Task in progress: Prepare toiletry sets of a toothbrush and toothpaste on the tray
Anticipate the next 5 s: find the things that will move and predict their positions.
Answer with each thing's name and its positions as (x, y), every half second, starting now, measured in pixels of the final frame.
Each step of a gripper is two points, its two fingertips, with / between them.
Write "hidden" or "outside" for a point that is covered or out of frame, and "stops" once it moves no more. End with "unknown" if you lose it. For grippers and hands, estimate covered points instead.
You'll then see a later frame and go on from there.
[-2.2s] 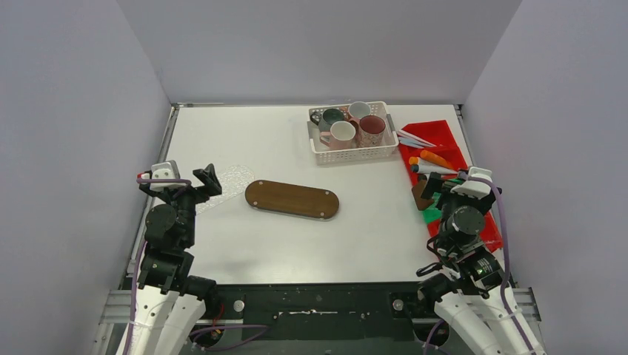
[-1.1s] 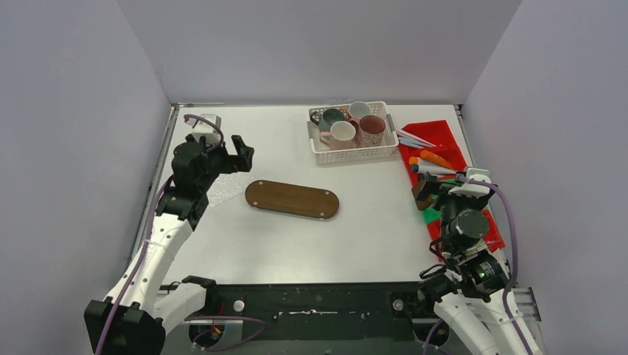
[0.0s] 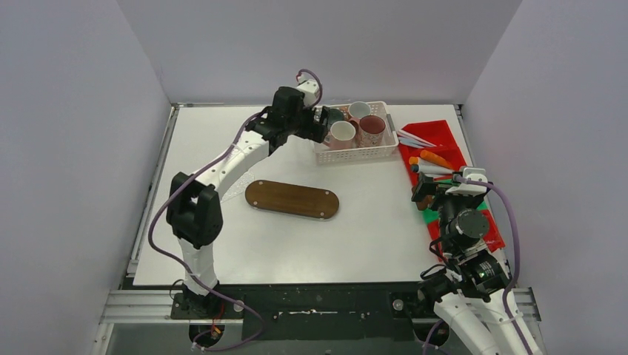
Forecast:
pale pink mug with cream interior: (341, 135) (341, 135) (341, 135) (339, 136) (336, 135) (326, 131) (293, 135) (241, 151) (208, 169) (191, 184) (193, 192)
robot's left gripper: (304, 122)/(327, 130) (319, 121)/(335, 126) (329, 128)/(337, 131) (332, 132)/(334, 133) (329, 133)/(330, 133) (320, 117)/(321, 117) (279, 135)/(280, 135) (225, 154)/(225, 154) (192, 179)/(193, 178) (176, 192)/(176, 191) (182, 202)/(183, 201)

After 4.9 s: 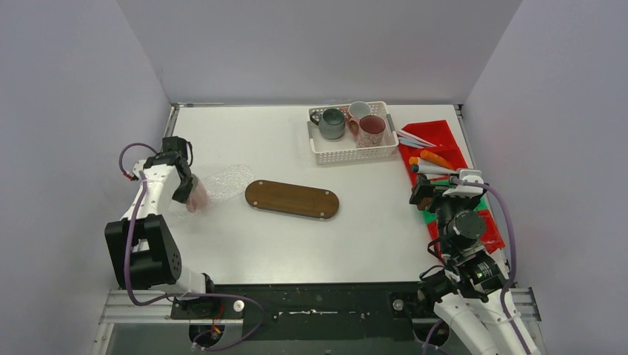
robot's left gripper: (181, 201)/(182, 200) (181, 202)/(181, 201) (180, 201)/(181, 200) (176, 200)/(179, 191) (173, 210)/(181, 193) (182, 207)/(192, 187) (186, 203)/(197, 183) (184, 199)/(196, 179) (186, 164)/(212, 149) (243, 146)/(270, 144) (300, 125)/(326, 130)
robot's right gripper: (419, 174)/(454, 177) (419, 174)/(453, 177) (419, 174)/(453, 177) (417, 174)/(452, 177) (416, 174)/(451, 176) (416, 174)/(450, 176) (416, 174)/(451, 176) (416, 174)/(451, 176) (413, 175)/(447, 176) (404, 172)/(438, 172) (407, 174)/(441, 174)

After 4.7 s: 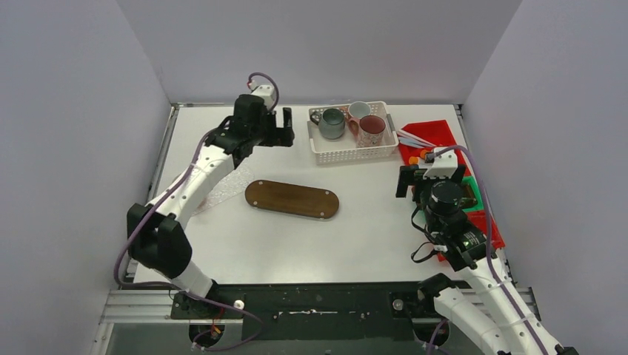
robot's left gripper: (265, 134)/(292, 135) (310, 124)/(335, 129) (319, 136)/(342, 141) (318, 144)/(341, 148) (311, 151)/(336, 153) (309, 154)/(334, 155) (309, 117)/(333, 117) (309, 126)/(324, 126) (314, 126)/(326, 124) (317, 126)/(319, 125) (315, 129)/(316, 128)

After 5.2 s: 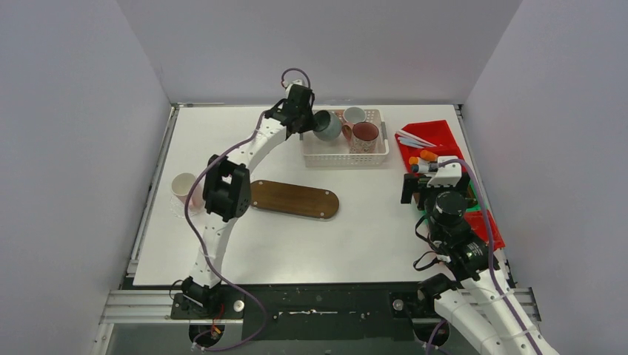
dark green mug: (326, 125) (313, 138) (283, 145) (247, 165) (236, 173) stops
robot's left gripper: (313, 124)/(314, 124) (299, 135)/(300, 135) (267, 147)/(268, 146) (229, 171)/(230, 170) (220, 177)/(221, 177) (221, 180)/(222, 178) (215, 174)/(225, 169) (218, 153)/(235, 154) (230, 162)/(243, 173) (235, 176)/(243, 185) (242, 181)/(244, 184)
robot's right gripper: (408, 178)/(442, 178) (387, 171)/(419, 168) (360, 176)/(389, 170) (362, 177)/(391, 171) (365, 179)/(394, 173) (367, 182)/(396, 175) (367, 182)/(397, 176) (368, 182)/(397, 175) (371, 181)/(402, 171) (377, 180)/(409, 170) (379, 180)/(411, 171)

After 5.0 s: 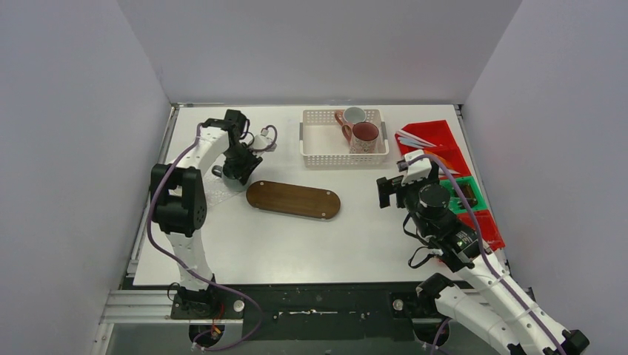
dark green mug: (234, 174) (234, 173) (232, 173) (230, 174) (222, 174) (220, 177) stops
robot's left gripper: (243, 182)/(244, 184) (252, 177)/(252, 177) (249, 157)/(250, 156) (241, 161)/(241, 161) (229, 162)/(229, 161) (227, 163)/(227, 162) (227, 165)/(227, 165) (227, 166)/(227, 165) (226, 168)/(226, 167) (225, 171)/(226, 169) (223, 171)/(227, 161)

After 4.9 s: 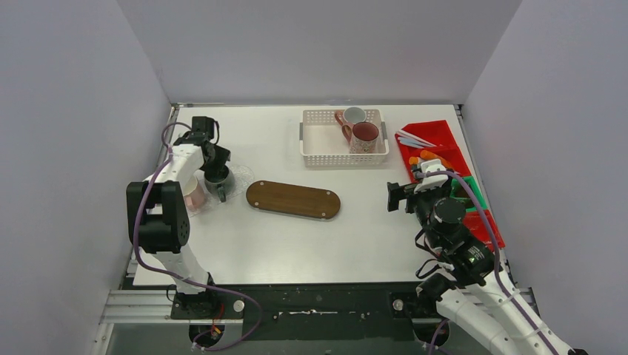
robot's left gripper: (224, 170)/(227, 163) (217, 162)/(225, 145) (201, 158)/(222, 139) (215, 199)/(240, 186) (216, 199)/(240, 186) (222, 197)/(246, 185) (209, 177)/(237, 168) (215, 172)/(246, 173) (221, 175)/(252, 179) stops
robot's right gripper: (388, 182)/(421, 174) (388, 182)/(421, 174) (384, 181)/(416, 173) (387, 179)/(420, 172) (393, 179)/(427, 173) (394, 179)/(428, 173) (390, 174)/(424, 171) (407, 166)/(437, 170) (417, 175)/(439, 182) (413, 185)/(428, 189) (414, 187)/(419, 188)

